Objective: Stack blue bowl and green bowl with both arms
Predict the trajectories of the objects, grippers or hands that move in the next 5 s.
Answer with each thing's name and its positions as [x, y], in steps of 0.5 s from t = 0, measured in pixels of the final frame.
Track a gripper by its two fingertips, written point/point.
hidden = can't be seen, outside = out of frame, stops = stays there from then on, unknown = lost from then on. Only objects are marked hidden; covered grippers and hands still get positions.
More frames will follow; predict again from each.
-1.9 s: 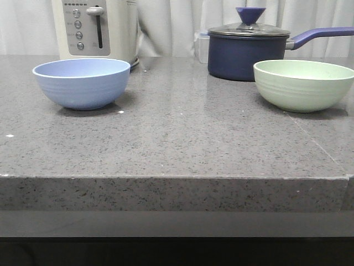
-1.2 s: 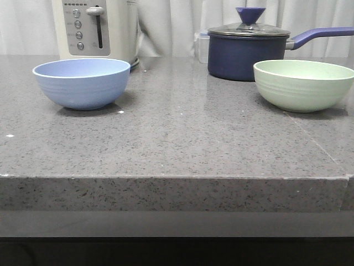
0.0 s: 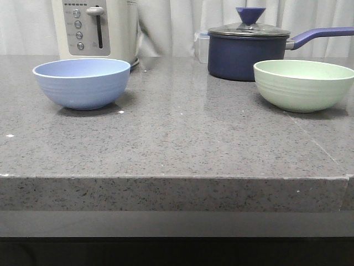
green bowl: [304, 85] [304, 85] [304, 85] [304, 85] [304, 85] [304, 85] [304, 85] [303, 80] [266, 52] [219, 53] [206, 73]
right gripper: outside outside outside outside outside outside [329, 74]/[351, 73] [334, 75]/[349, 77] [299, 45]/[310, 47] [252, 45]/[262, 46] [239, 65]/[248, 66]

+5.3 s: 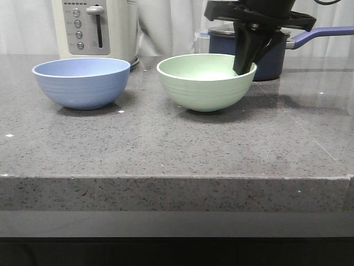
right gripper: [239, 74]/[247, 74] outside outside [303, 71]/[293, 65] [289, 84]/[278, 78] [278, 92]/[267, 86] [288, 88]/[278, 82] [278, 96]/[268, 90] [267, 104]/[257, 97] stops

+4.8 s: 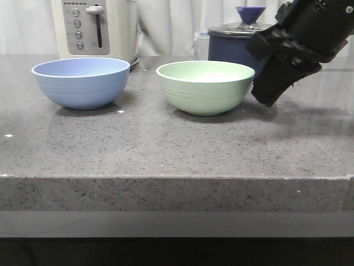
blue bowl: [82, 84] [82, 84] [83, 83] [90, 58] [137, 40] [196, 41] [206, 49] [205, 68] stops
left gripper: outside [9, 57]/[58, 51] [33, 73]/[57, 68] [50, 53]/[62, 49] [95, 36]/[107, 32] [153, 38]/[165, 35] [160, 42]/[174, 39] [155, 44]/[180, 41] outside outside outside

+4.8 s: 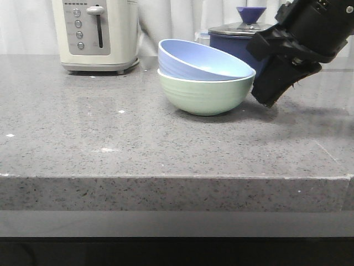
right gripper: [267, 106]/[257, 98] [268, 107]/[257, 99] [285, 75]/[274, 67] [310, 25]/[299, 18] outside outside outside outside outside outside outside

